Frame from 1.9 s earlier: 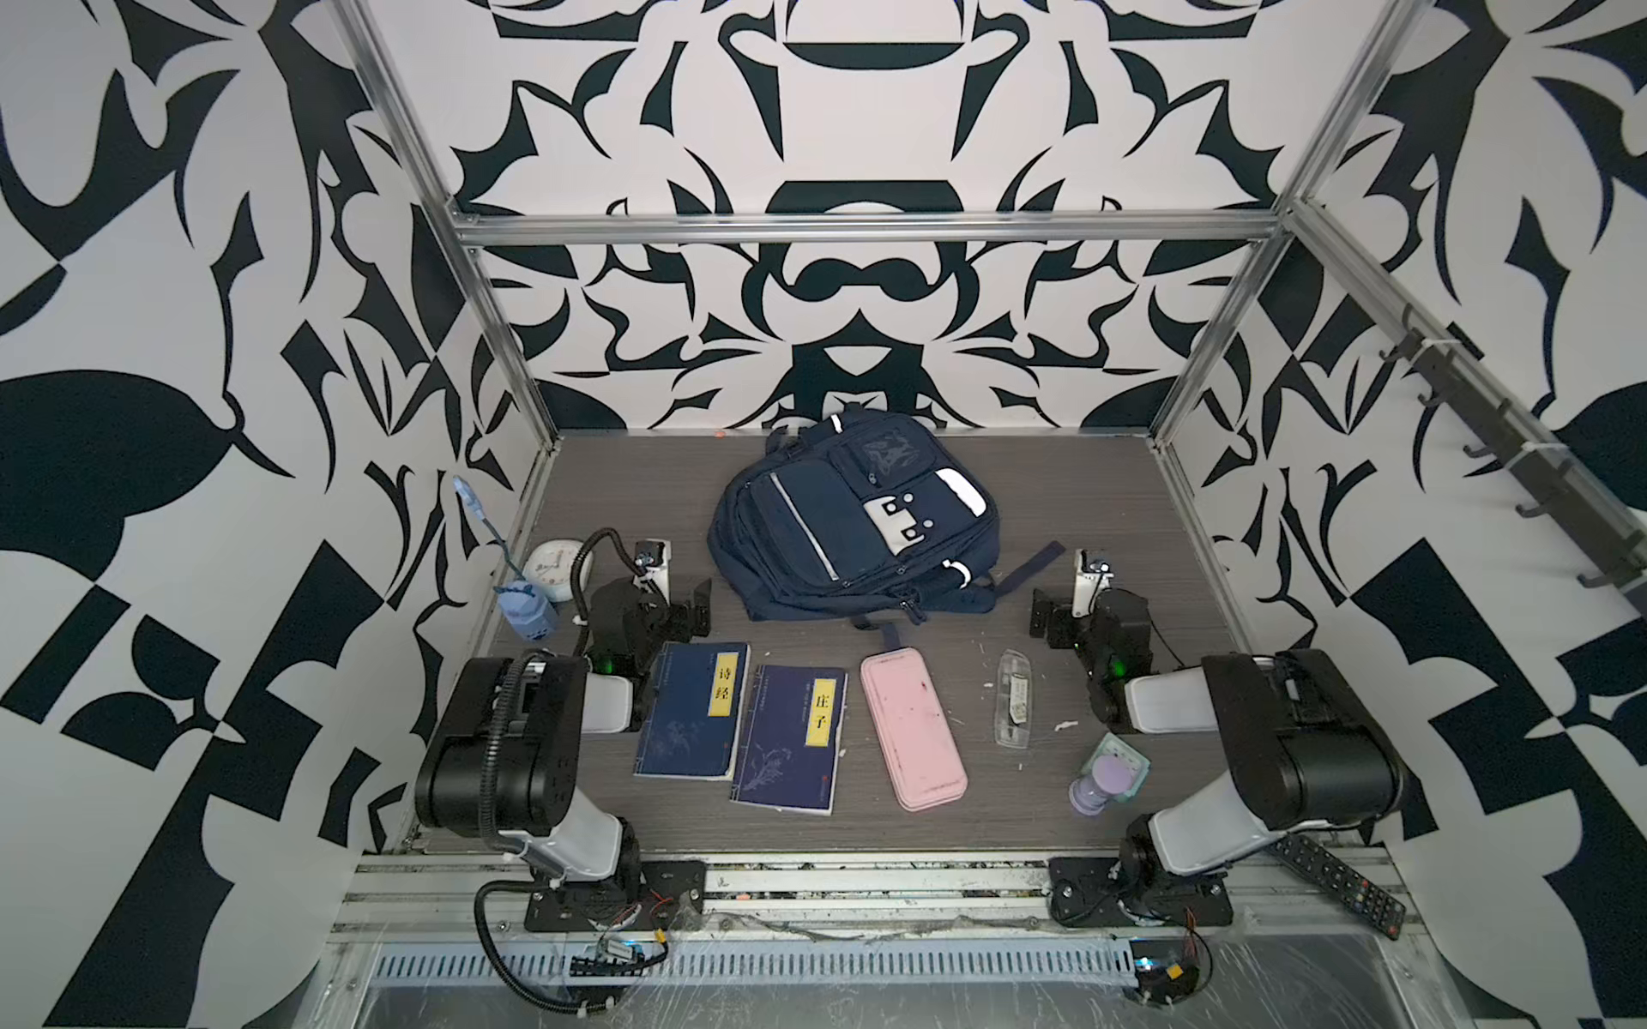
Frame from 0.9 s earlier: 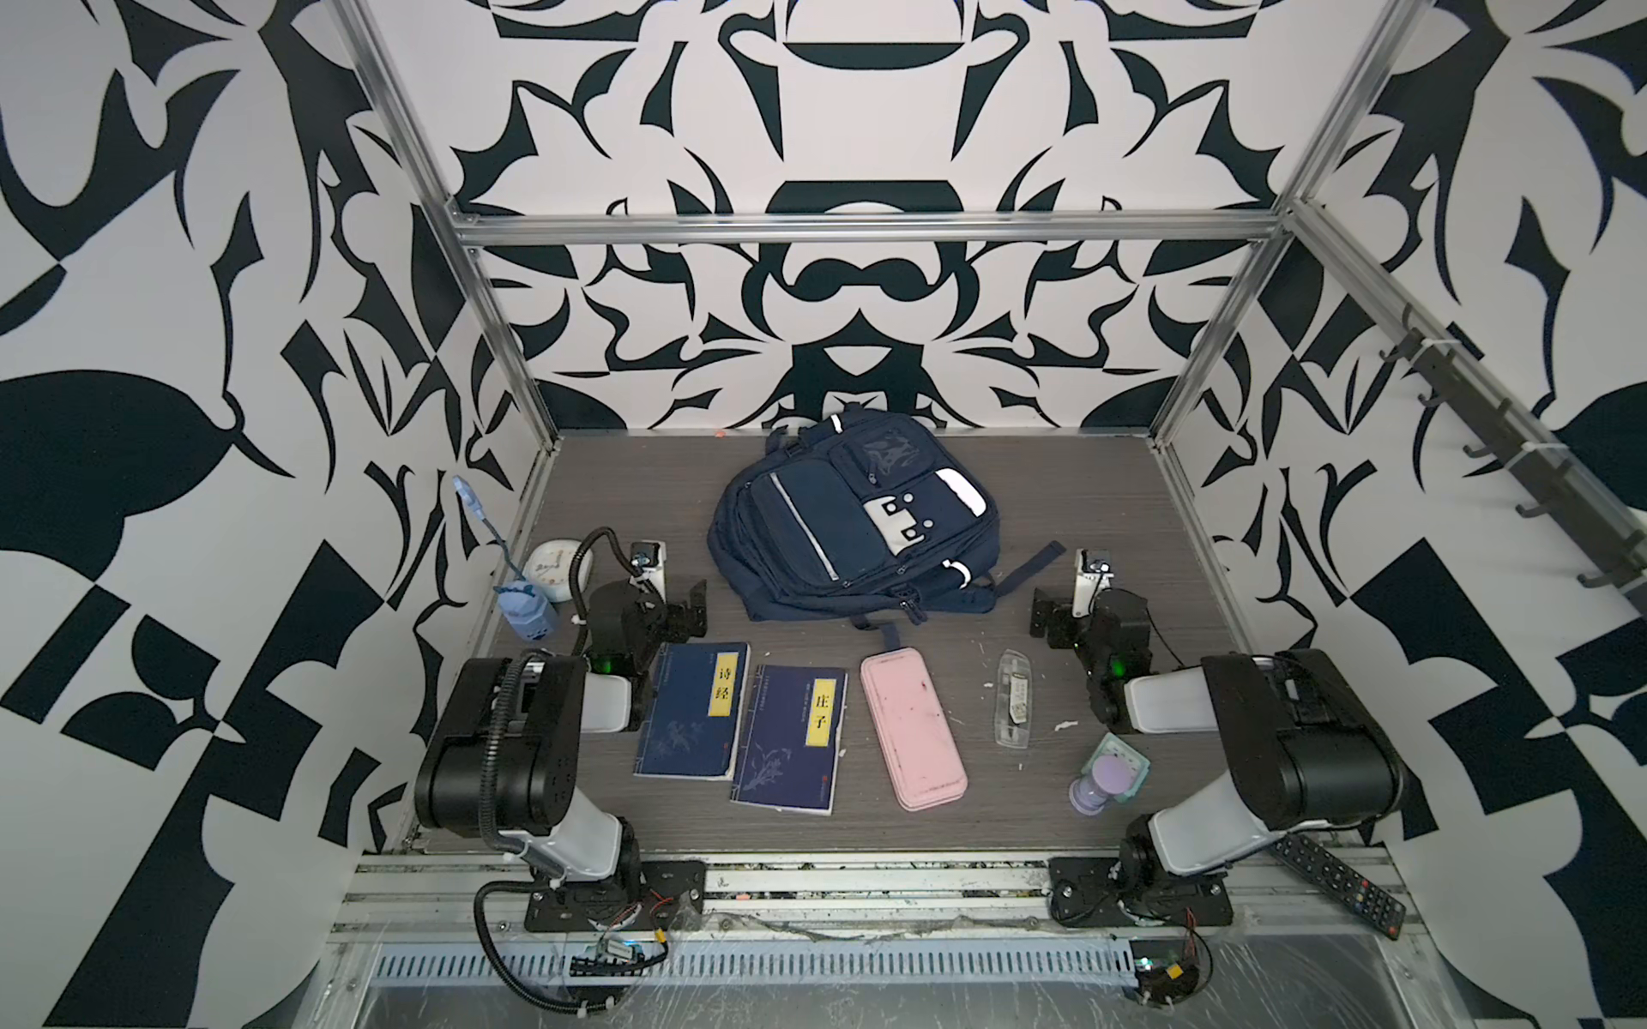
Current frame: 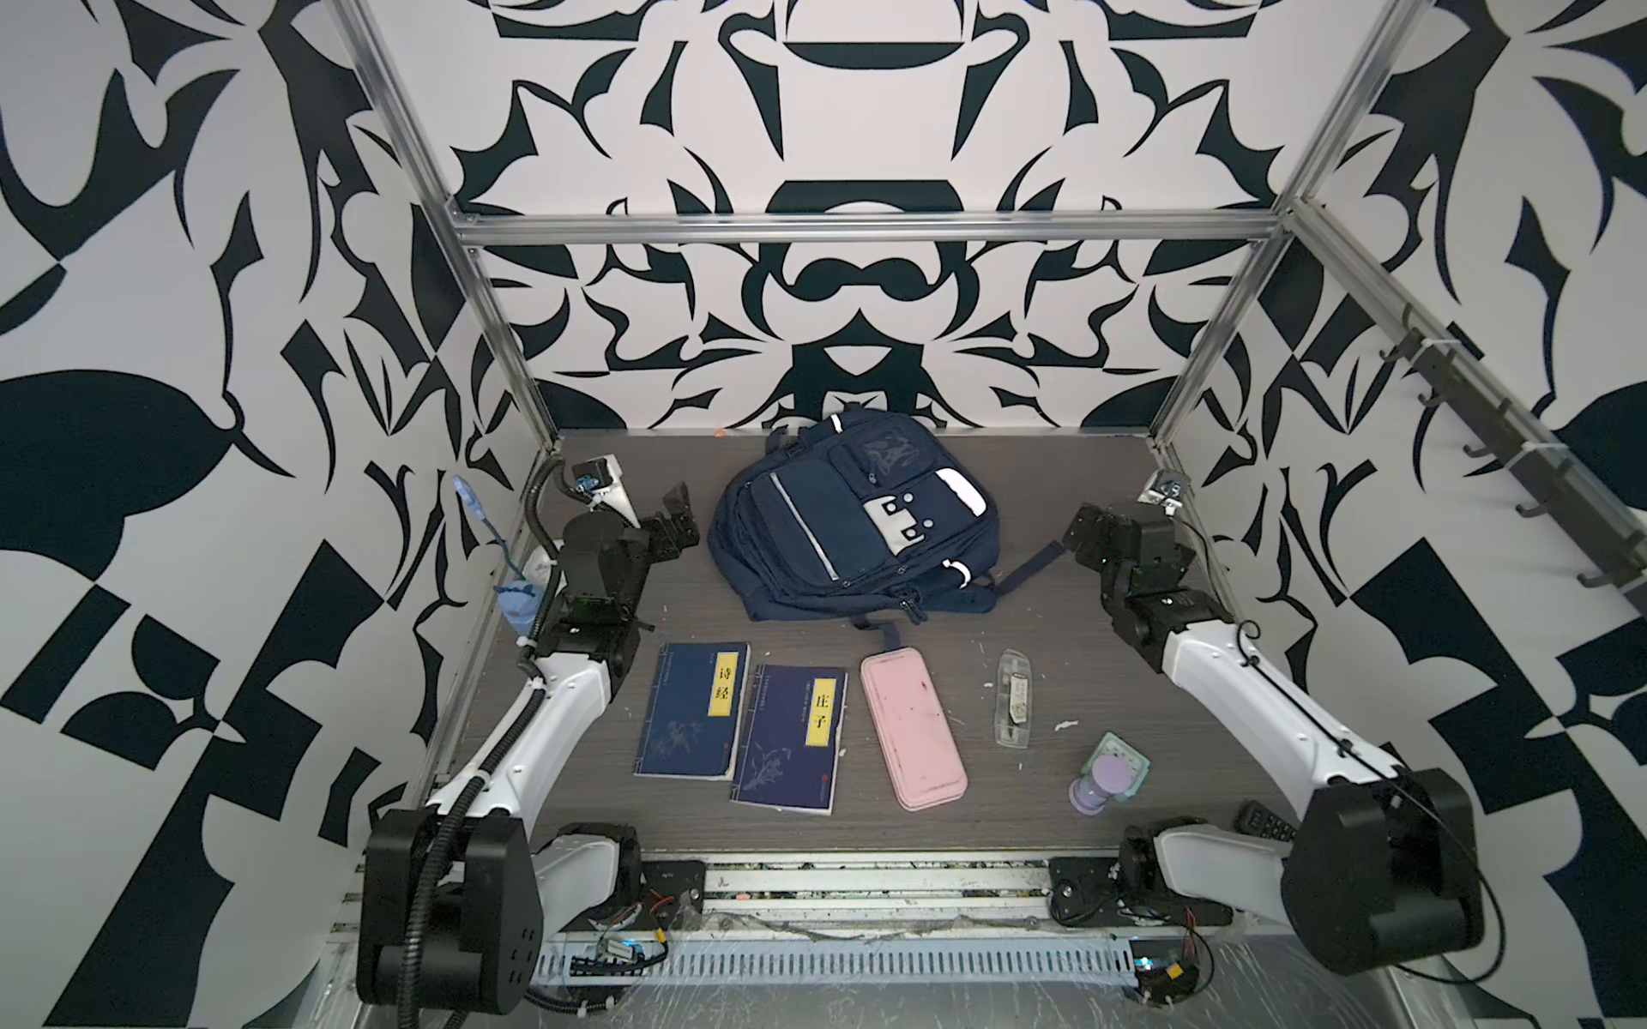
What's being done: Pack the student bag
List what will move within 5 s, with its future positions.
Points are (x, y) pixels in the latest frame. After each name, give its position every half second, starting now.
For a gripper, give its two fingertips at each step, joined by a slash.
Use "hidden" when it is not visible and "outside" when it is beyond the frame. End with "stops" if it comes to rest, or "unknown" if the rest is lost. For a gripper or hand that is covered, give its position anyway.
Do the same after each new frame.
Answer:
left gripper: (682, 484)/(667, 499) (762, 522)/(775, 548) (793, 551)/(795, 574) (808, 564)/(810, 581) (809, 566)/(809, 576) (813, 557)/(813, 565) (813, 552)/(813, 559) (813, 546)/(813, 554) stops
right gripper: (1076, 509)/(1068, 530) (957, 566)/(957, 599) (914, 589)/(919, 620) (903, 605)/(910, 630) stops

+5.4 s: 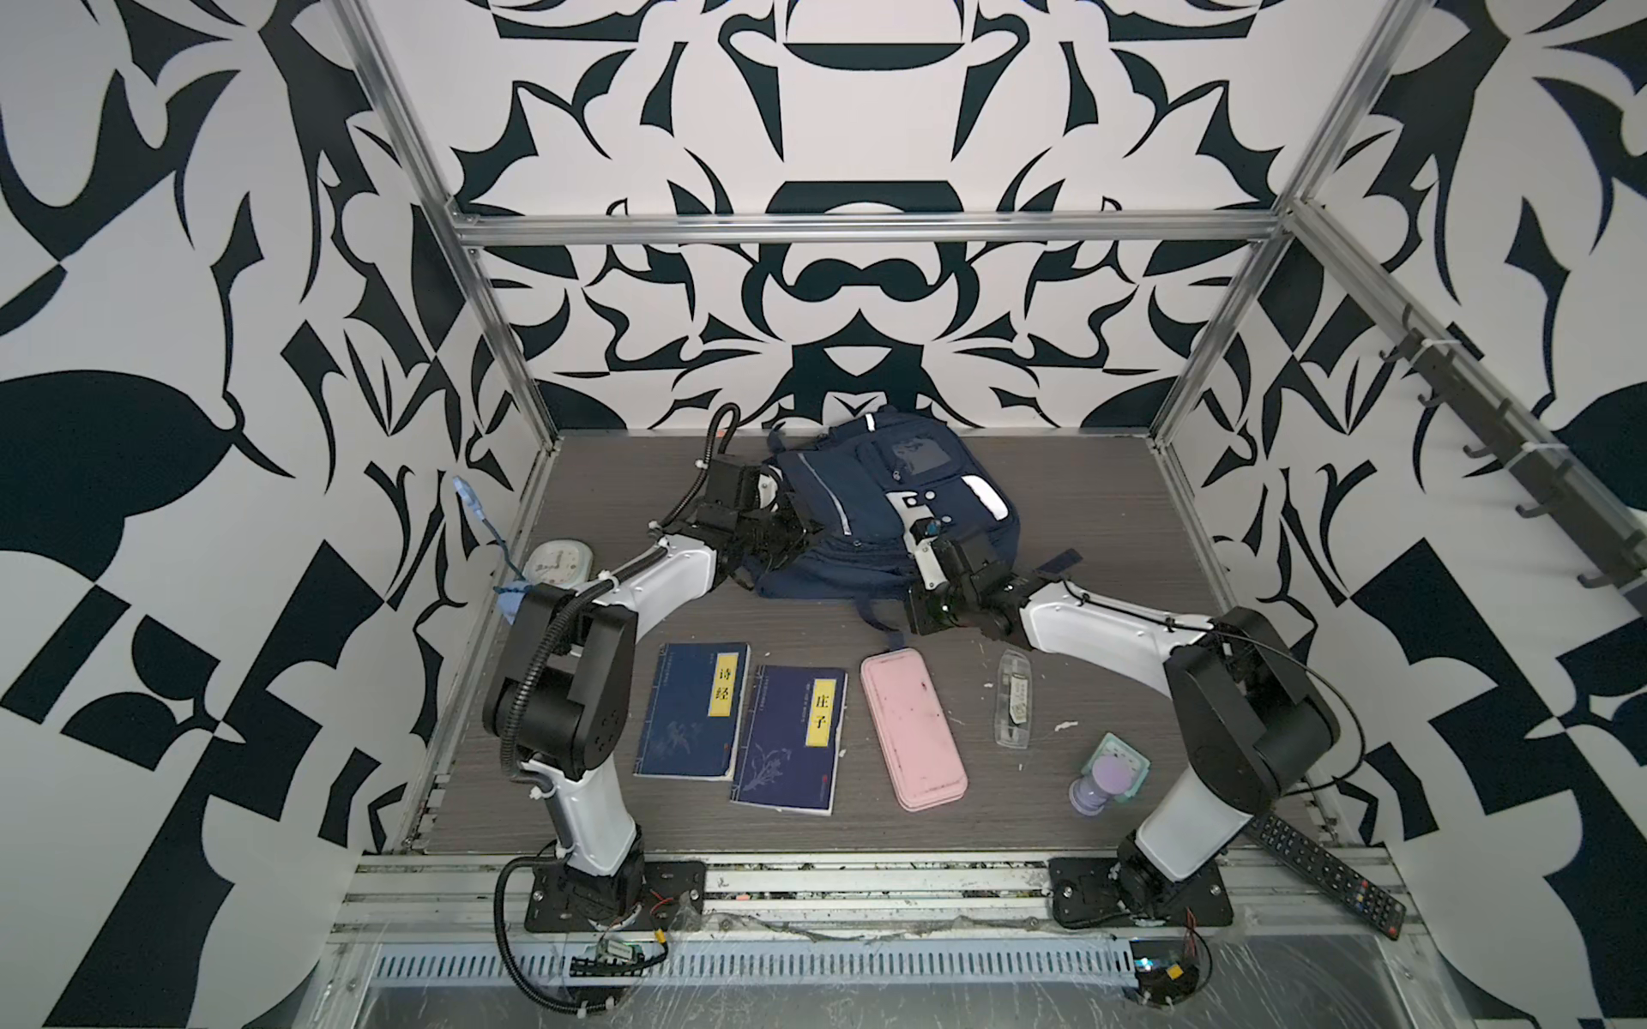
navy blue backpack: (878, 512) (880, 510) (883, 509) (885, 515) (888, 523) (887, 526) (872, 525) (850, 523) (845, 525) (841, 525) (855, 520)
left gripper: (816, 527)/(816, 535) (811, 525)/(811, 532) (805, 522)/(805, 529) (792, 492)/(792, 503) (793, 471)/(792, 486) (794, 498)/(792, 510) (769, 518)/(769, 528) (746, 517)/(746, 527) (743, 513)/(743, 523) (736, 514)/(736, 525) (759, 515)/(759, 525)
right gripper: (908, 605)/(914, 620) (861, 602)/(868, 617) (826, 599)/(833, 615) (858, 603)/(864, 617) (889, 608)/(894, 621) (890, 613)/(895, 626) (879, 620)/(885, 633) (840, 625)/(848, 638) (812, 619)/(820, 632) (823, 605)/(831, 617) (860, 604)/(868, 616)

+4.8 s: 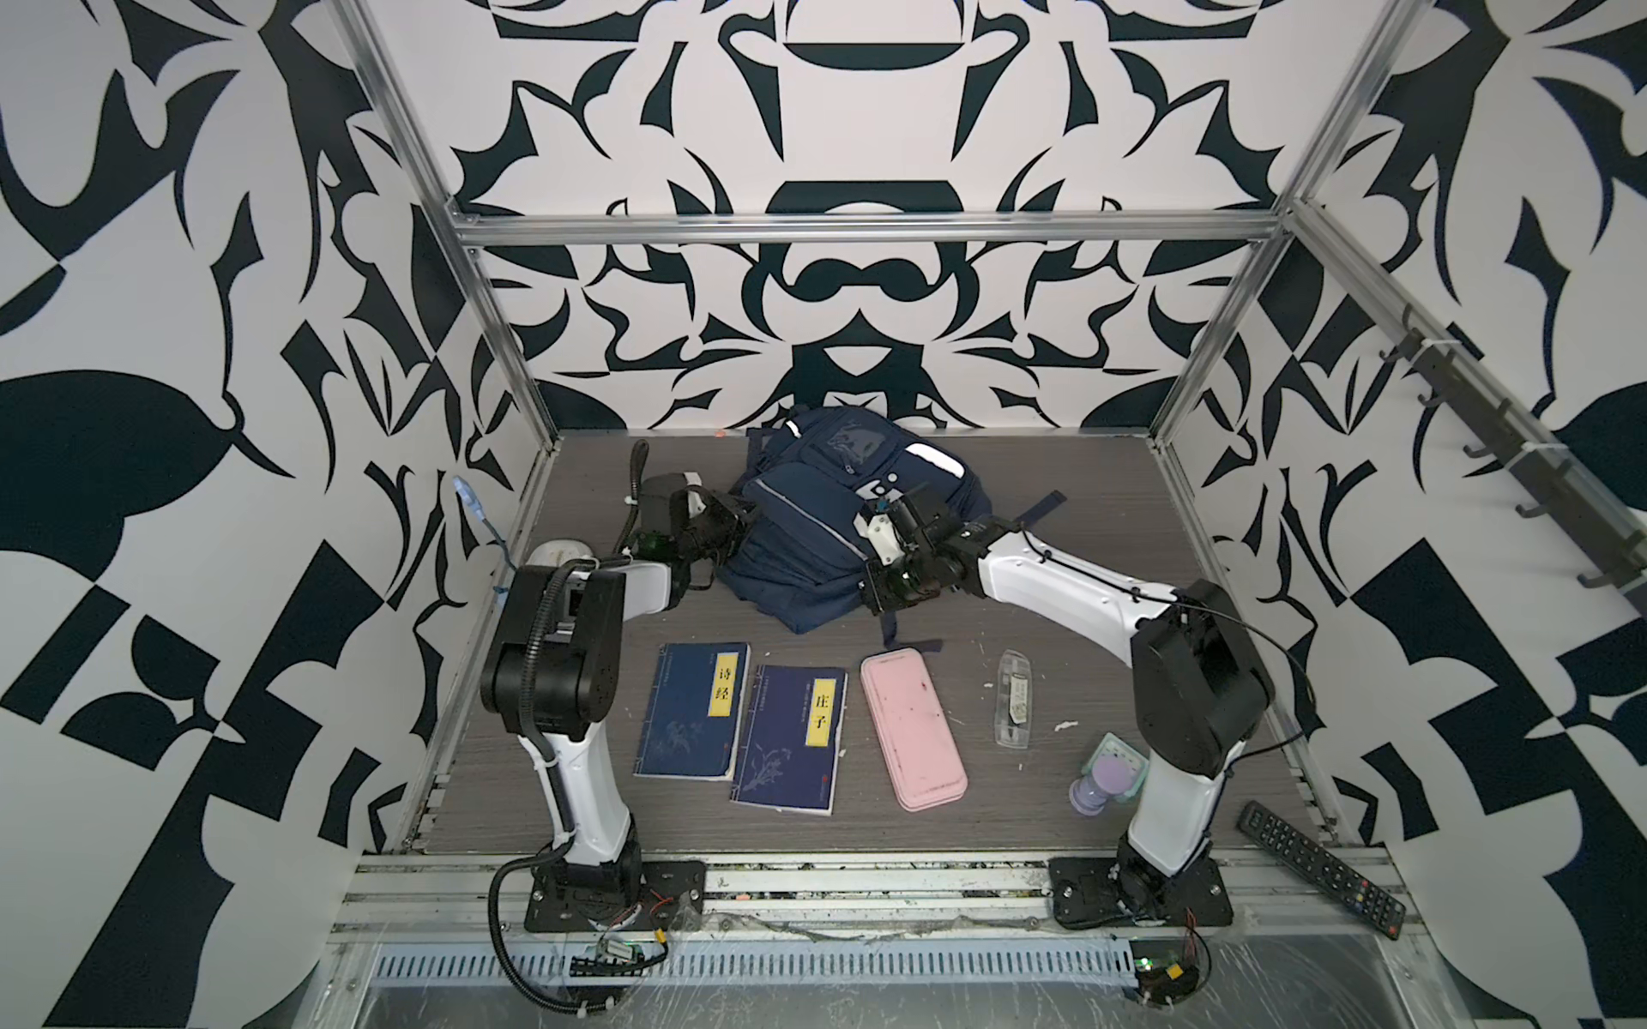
navy blue backpack: (847, 514) (867, 527) (867, 527) (876, 527) stops
left gripper: (749, 517)/(749, 527) (775, 512)/(775, 522) (769, 514)/(769, 525) (781, 520)/(782, 538) (796, 542)/(793, 560) (798, 552)/(794, 569) (802, 554)/(799, 566) (806, 543)/(803, 553) (806, 533)/(803, 543) (799, 516)/(797, 528) (780, 476)/(780, 494)
right gripper: (867, 589)/(875, 602) (849, 625)/(857, 638) (841, 625)/(849, 638) (860, 609)/(868, 622) (862, 617)/(870, 630) (862, 617)/(870, 630) (863, 619)/(871, 632) (865, 623)/(872, 635) (840, 613)/(848, 625) (826, 605)/(834, 618) (851, 611)/(859, 624)

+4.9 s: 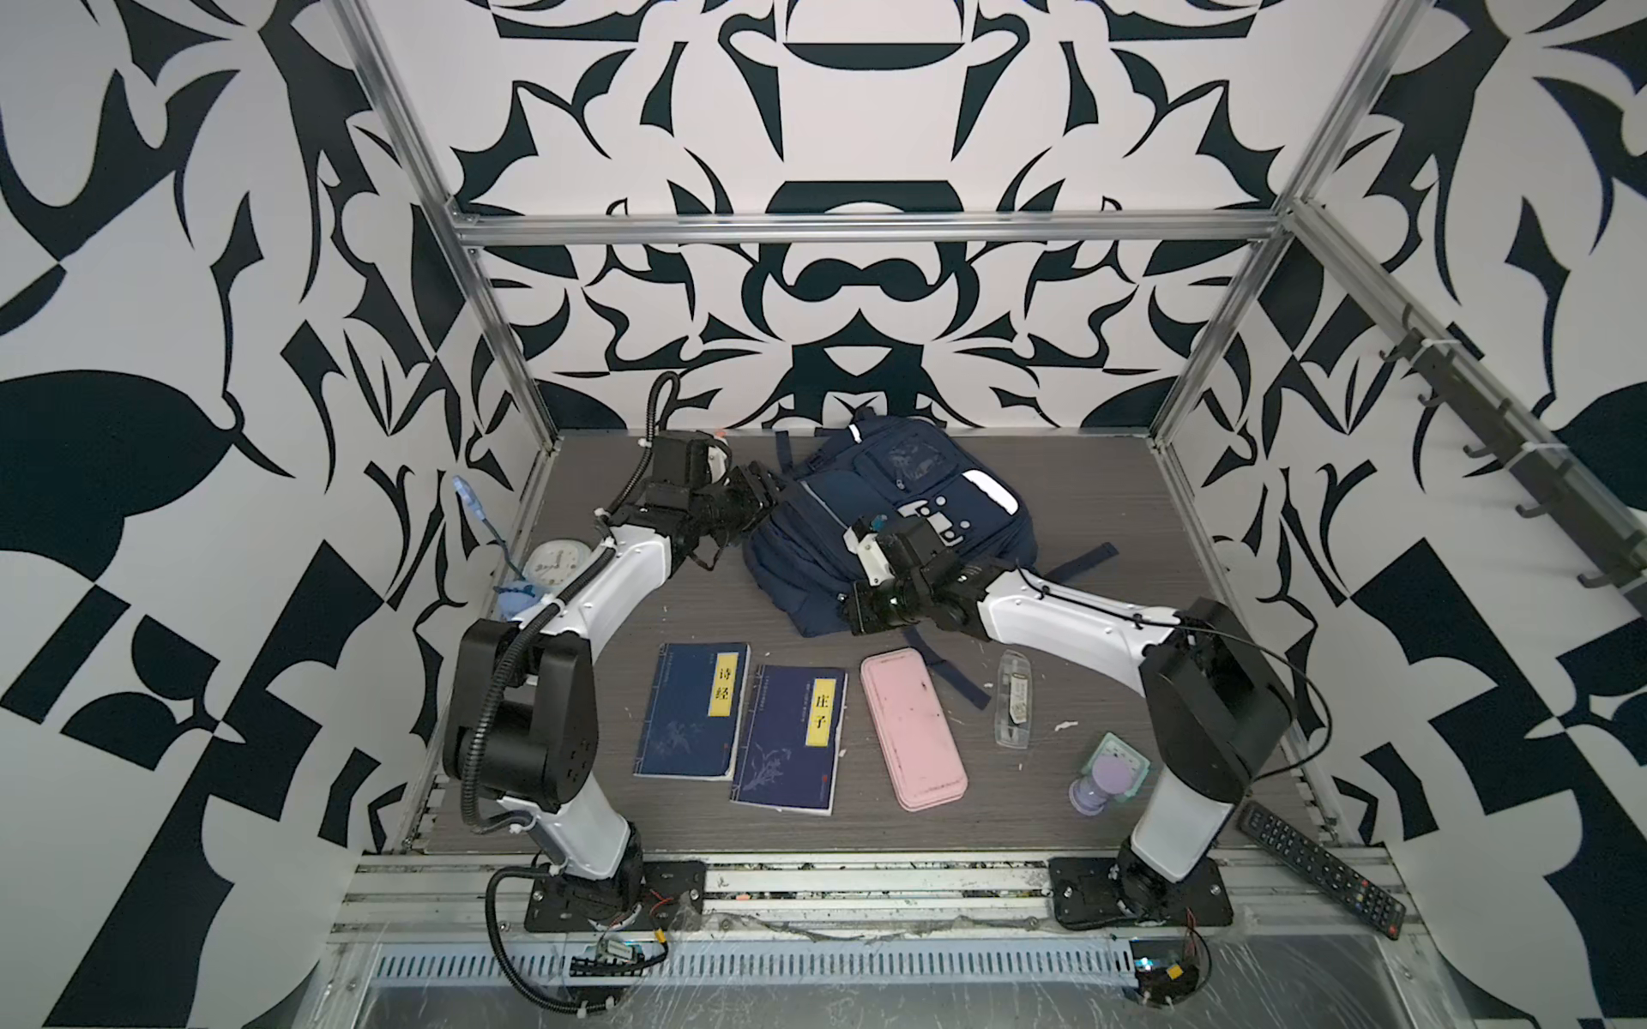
navy blue backpack: (885, 525) (893, 533) (896, 534) (897, 536) (882, 535) (847, 524) (849, 521) (835, 520) (813, 510) (811, 511) (832, 509)
left gripper: (775, 481)/(775, 499) (803, 458)/(803, 476) (807, 481)/(803, 498) (806, 490)/(801, 505) (778, 511)/(776, 523) (739, 525)/(739, 535) (742, 512)/(742, 522) (734, 519)/(734, 529) (723, 533)/(723, 543) (725, 534)/(725, 545) (740, 506)/(740, 518)
right gripper: (847, 607)/(854, 620) (867, 625)/(875, 638) (867, 628)/(875, 641) (866, 629)/(874, 642) (861, 624)/(868, 637) (846, 619)/(853, 632) (802, 614)/(810, 627) (799, 595)/(807, 608) (815, 580)/(823, 593) (775, 590)/(783, 603) (805, 583)/(813, 596)

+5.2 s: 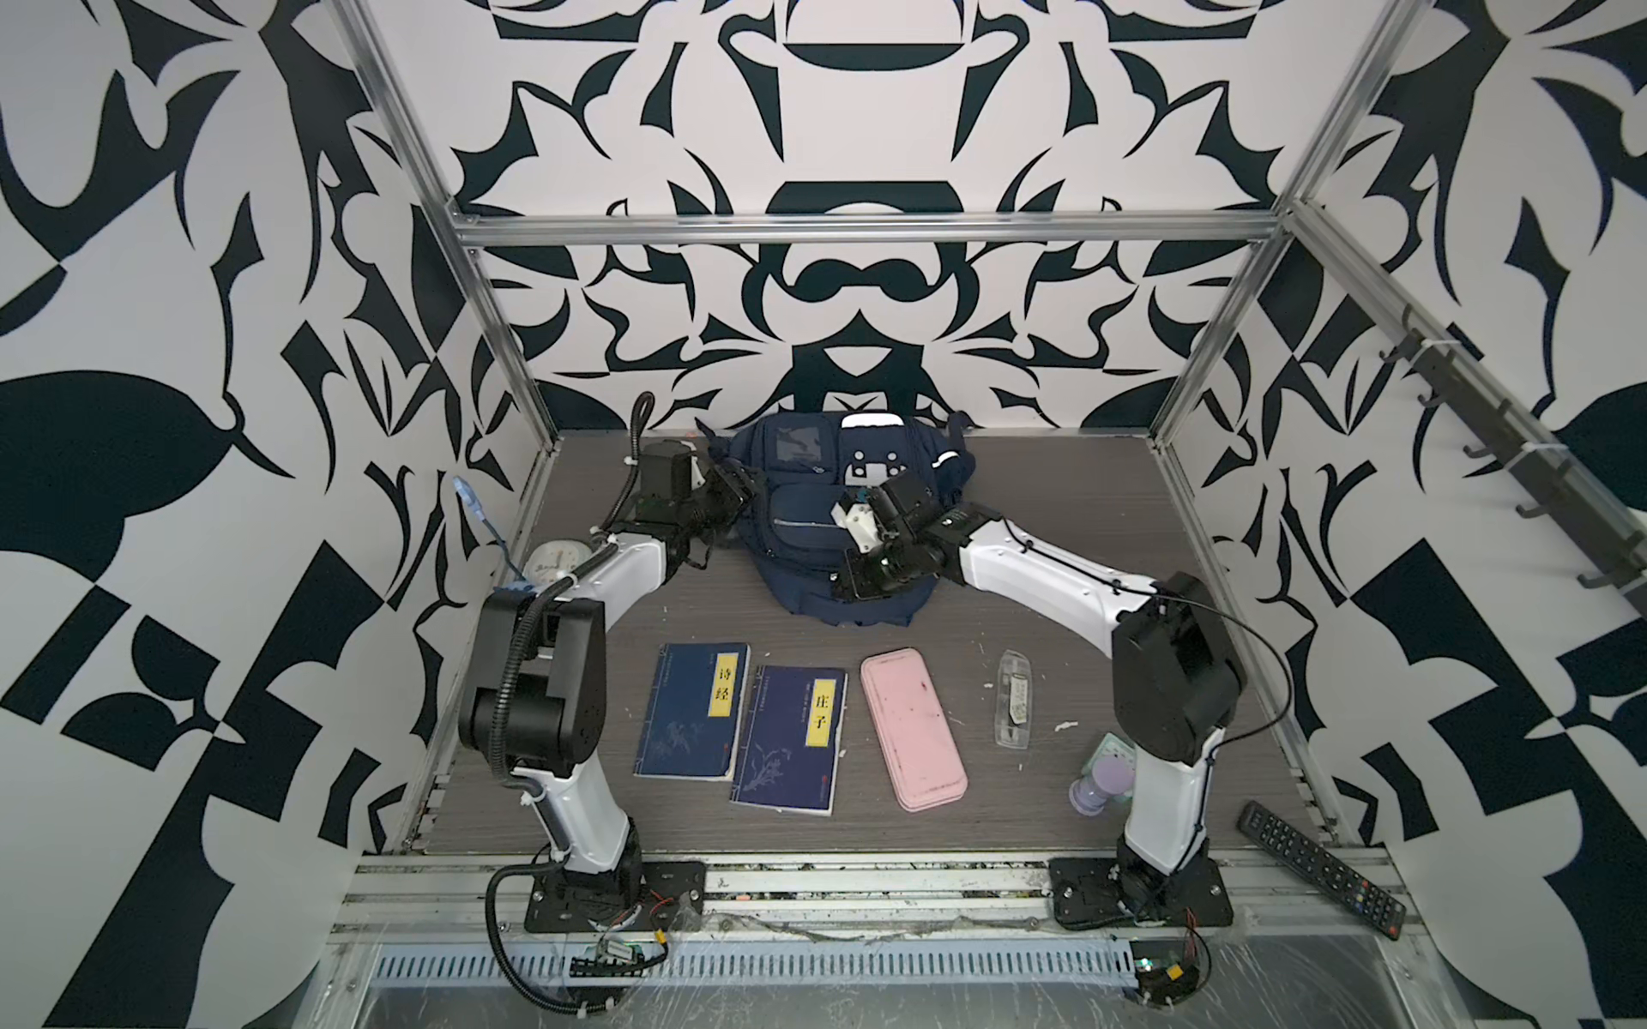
navy blue backpack: (847, 507) (861, 513) (862, 514) (862, 514) (862, 514) (860, 517) (860, 520) (860, 525) (855, 525) (825, 514) (800, 505)
left gripper: (749, 486)/(749, 499) (801, 479)/(798, 496) (823, 491)/(818, 509) (826, 491)/(821, 509) (815, 485)/(810, 503) (813, 494)/(808, 510) (798, 501)/(794, 515) (780, 507)/(777, 520) (771, 507)/(768, 520) (756, 517)/(755, 529) (745, 527)/(745, 537)
right gripper: (836, 576)/(844, 589) (874, 597)/(882, 610) (875, 600)/(883, 613) (875, 602)/(883, 615) (875, 602)/(883, 615) (873, 604)/(881, 617) (847, 609)/(855, 622) (816, 615)/(823, 628) (773, 606)/(780, 619) (798, 597)/(805, 609) (821, 595)/(828, 608)

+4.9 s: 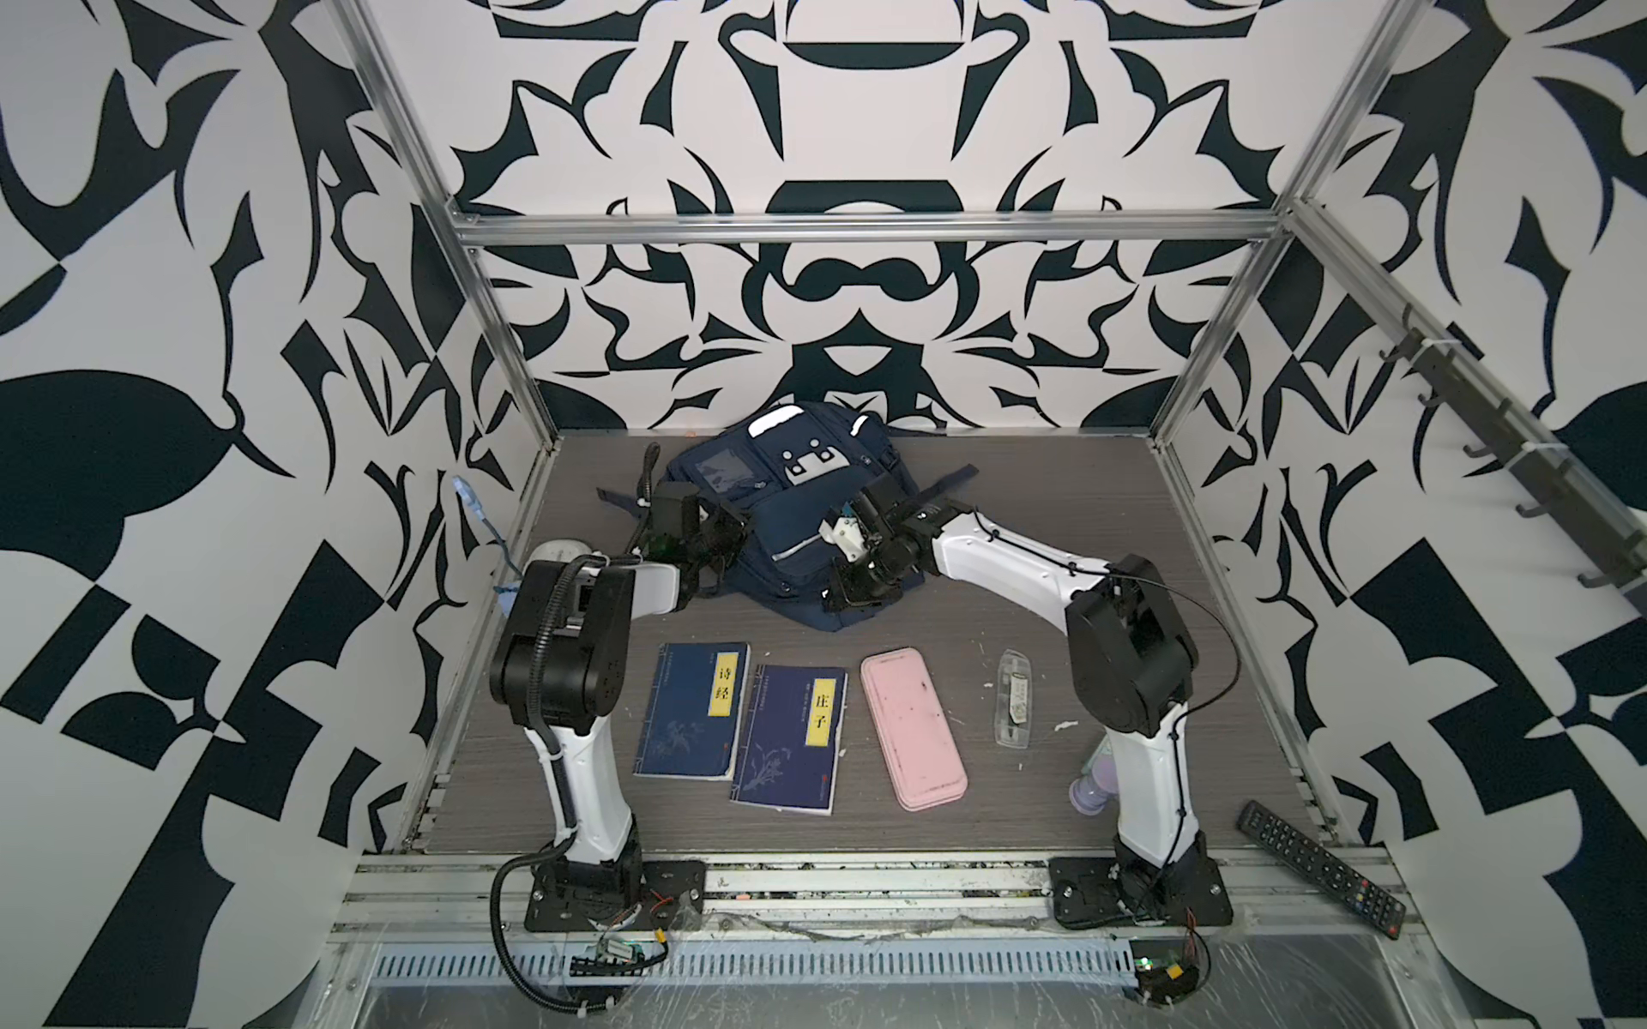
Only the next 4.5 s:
navy blue backpack: (798, 504) (809, 509) (814, 510) (837, 514) stops
left gripper: (744, 527)/(744, 538) (752, 525)/(752, 536) (755, 519)/(755, 529) (765, 492)/(765, 506) (773, 515)/(771, 530) (766, 535)/(764, 548) (762, 540)/(759, 553) (755, 539)/(752, 552) (761, 530)/(759, 544) (777, 512)/(777, 527)
right gripper: (826, 589)/(834, 602) (798, 617)/(806, 630) (784, 616)/(792, 628) (856, 602)/(863, 615) (860, 616)/(867, 629) (818, 612)/(826, 625) (780, 589)/(787, 602) (770, 583)/(778, 596) (808, 584)/(816, 600) (870, 607)/(880, 623)

